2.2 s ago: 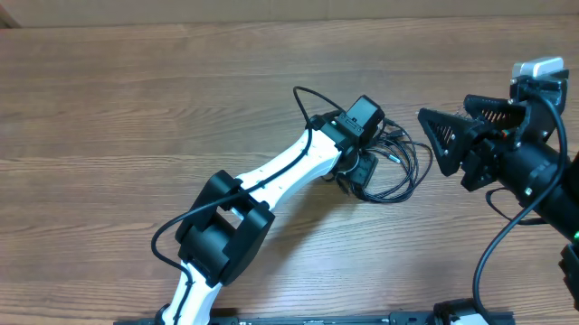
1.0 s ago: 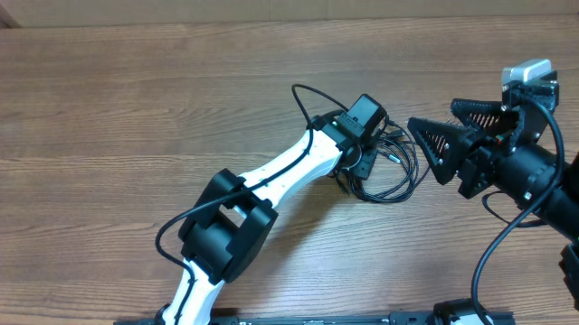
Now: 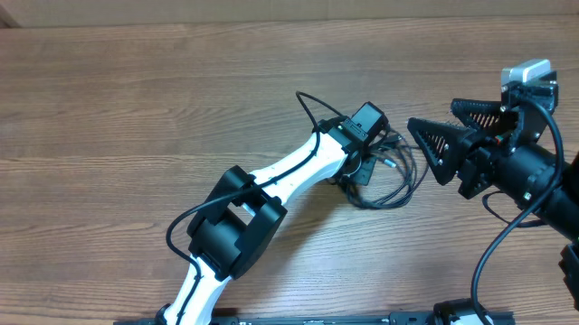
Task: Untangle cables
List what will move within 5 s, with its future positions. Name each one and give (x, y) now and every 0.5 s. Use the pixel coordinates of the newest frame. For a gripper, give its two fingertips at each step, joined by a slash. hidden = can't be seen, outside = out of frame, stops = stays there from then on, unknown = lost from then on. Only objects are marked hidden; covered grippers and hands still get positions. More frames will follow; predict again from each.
thick black cable: (382, 172) (348, 158) (329, 116) (312, 78) (317, 93) (310, 95) (299, 92) (287, 89) stops
thin black cable: (387, 172) (356, 162) (329, 134) (304, 108) (311, 127) (303, 133) (287, 132) (272, 131) (275, 131) (281, 135) (292, 126)
black USB cable: (380, 172) (347, 163) (328, 129) (311, 99) (317, 121) (308, 128) (293, 128) (278, 128) (280, 128) (285, 131) (296, 123)
robot's left gripper: (354, 175)/(355, 175) (334, 142)/(334, 142) (324, 90)/(324, 90) (292, 54)/(293, 54) (311, 65)/(312, 65) (299, 73)/(299, 73) (283, 81)/(283, 81) (275, 57)/(276, 57) (283, 48)/(283, 48) (284, 43)/(284, 43) (271, 49)/(271, 49)
robot's right gripper: (414, 123)/(449, 105) (396, 115)/(444, 96) (388, 112)/(431, 98) (372, 119)/(412, 106) (349, 99)/(379, 99) (334, 107)/(334, 107) (311, 112)/(343, 112) (278, 126)/(308, 119) (295, 114)/(295, 114) (280, 103)/(319, 98) (312, 92)/(313, 92)

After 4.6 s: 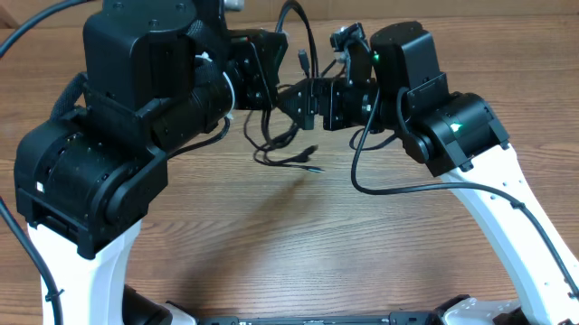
thick black cable: (289, 86) (290, 88) (328, 90) (379, 85) (412, 83) (373, 104) (353, 121) (347, 130) (344, 127) (346, 119) (349, 124)
thin black cable: (282, 135) (293, 125) (336, 117) (388, 108) (416, 112) (368, 145) (346, 169) (340, 182) (332, 176) (331, 174) (338, 181)
black USB cable: (286, 131) (298, 122) (343, 111) (396, 100) (425, 103) (383, 130) (364, 144) (361, 149) (358, 151) (358, 146) (357, 145)
robot's left gripper: (283, 42)/(283, 42) (266, 54)/(267, 53) (234, 77)/(234, 77) (180, 84)/(180, 84) (222, 84)/(249, 85) (308, 88)/(326, 97) (325, 89)/(343, 103) (335, 98)/(335, 98) (309, 86)/(343, 111) (326, 98)/(328, 99) (321, 97)/(321, 98)
robot's right gripper: (283, 100)/(317, 96) (320, 88)/(320, 88) (368, 66)/(368, 66) (474, 52)/(474, 52) (440, 58)/(440, 58) (388, 77)/(388, 77) (361, 93)/(361, 93) (353, 91)/(353, 91) (356, 86)/(356, 86) (351, 85)/(351, 85) (367, 82)/(367, 82)

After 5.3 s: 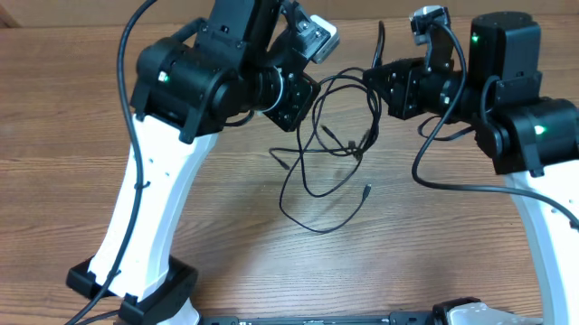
thick black cable: (344, 122) (348, 104) (267, 146) (235, 143) (244, 122) (247, 126) (258, 126) (260, 126) (270, 123) (321, 122) (405, 106)
thin black cable: (326, 176) (356, 156) (277, 208) (232, 217) (252, 203) (253, 206) (253, 206) (253, 206) (253, 204) (261, 204) (313, 192)
black USB cable: (346, 140) (380, 116) (262, 196) (209, 223) (239, 209) (239, 209) (239, 209) (239, 209) (239, 207) (243, 201) (287, 185)
robot's left gripper: (312, 95)/(312, 95) (253, 94)/(253, 94) (215, 101)/(215, 101) (228, 37)/(229, 37) outside outside outside outside outside (228, 19)/outside (233, 55)/(291, 33)
robot's right gripper: (372, 75)/(372, 75) (432, 56)/(432, 56) (506, 50)/(529, 57) (419, 77)/(452, 76) (360, 116)/(390, 104) (311, 122)/(333, 95) (276, 127)/(290, 94) (270, 115)/(279, 85) (287, 93)/(287, 93) (407, 29)/(407, 29) (531, 1)/(531, 1)

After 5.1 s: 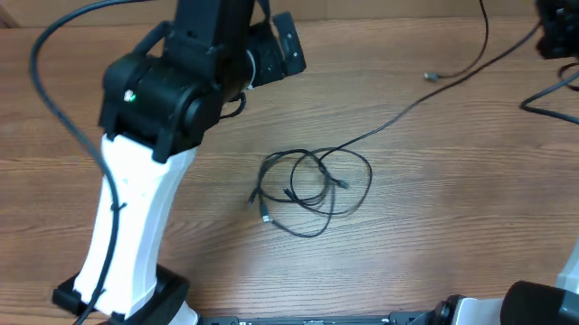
thick black cable: (416, 104) (457, 90) (451, 88) (440, 86) (422, 63) (402, 29) (386, 44) (372, 53) (357, 50) (374, 61) (412, 75)
black USB cable: (294, 183) (309, 182) stops
robot's left gripper: (238, 60)/(296, 40) (317, 86)/(367, 96) (366, 119)/(398, 143) (413, 159)/(413, 159) (384, 106)/(384, 106) (394, 36)/(394, 36) (392, 73)/(392, 73) (357, 85)/(358, 85) (358, 71)/(359, 71) (356, 65)/(373, 69) (344, 69)/(381, 78)
robot's right gripper: outside outside outside outside outside (472, 23)/(494, 22) (430, 48)/(452, 44) (415, 51)/(434, 38) (357, 76)/(368, 57) (349, 67)/(349, 67) (463, 31)/(463, 31)

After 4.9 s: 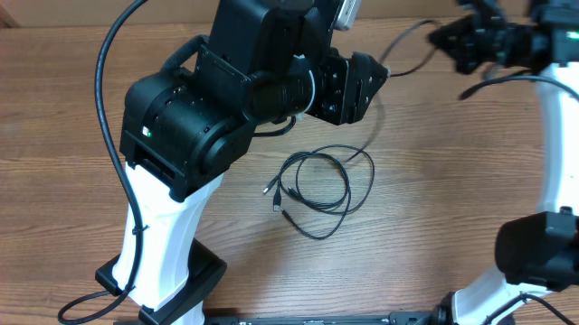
thick black cable: (394, 72) (484, 85) (558, 102) (565, 141) (572, 179) (575, 194) stops
robot's left gripper: (344, 67)/(383, 76) (344, 73)/(376, 82) (340, 82)/(371, 90) (340, 91)/(359, 96) (323, 96)/(324, 96) (296, 105)/(296, 105) (146, 90)/(146, 90) (162, 155)/(162, 155) (232, 168)/(234, 168) (266, 165)/(280, 168) (274, 159)/(287, 164)
robot's right gripper: (436, 36)/(436, 36) outside outside outside outside (527, 7)/outside (470, 46)/(536, 22) (467, 143)/(541, 118) (444, 154)/(504, 138) (411, 161)/(456, 152) (403, 167)/(441, 162)

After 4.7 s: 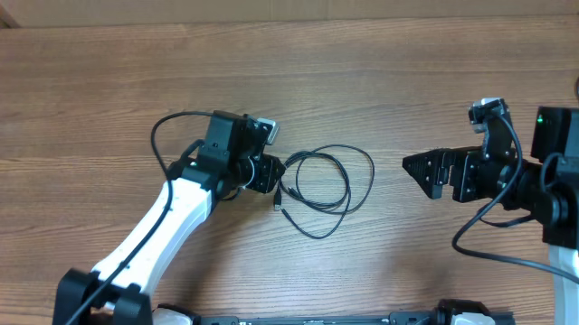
thin black cable: (326, 190) (326, 190) (326, 190) (326, 190) (326, 190) (326, 190) (325, 189) (329, 173) (342, 131) (349, 90) (355, 91)
black USB cable: (309, 182) (309, 182) (309, 182) (309, 182) (309, 182) (309, 182) (309, 182) (314, 170) (315, 155) (300, 153) (307, 159)
robot's left gripper: (270, 166)/(283, 170) (275, 160)/(289, 166) (289, 167)/(302, 171) (331, 171)/(343, 178) (326, 156)/(342, 161) (328, 148)/(344, 153) (331, 151)/(347, 157) (327, 152)/(344, 157) (325, 151)/(342, 157) (323, 153)/(340, 158) (287, 130)/(307, 135)
robot's right gripper: (407, 164)/(449, 157) (399, 173)/(436, 169) (386, 179)/(410, 182) (366, 171)/(389, 176) (369, 165)/(391, 170) (370, 169)/(390, 175) (363, 183)/(363, 183) (356, 147)/(356, 147) (363, 66)/(363, 66) outside outside

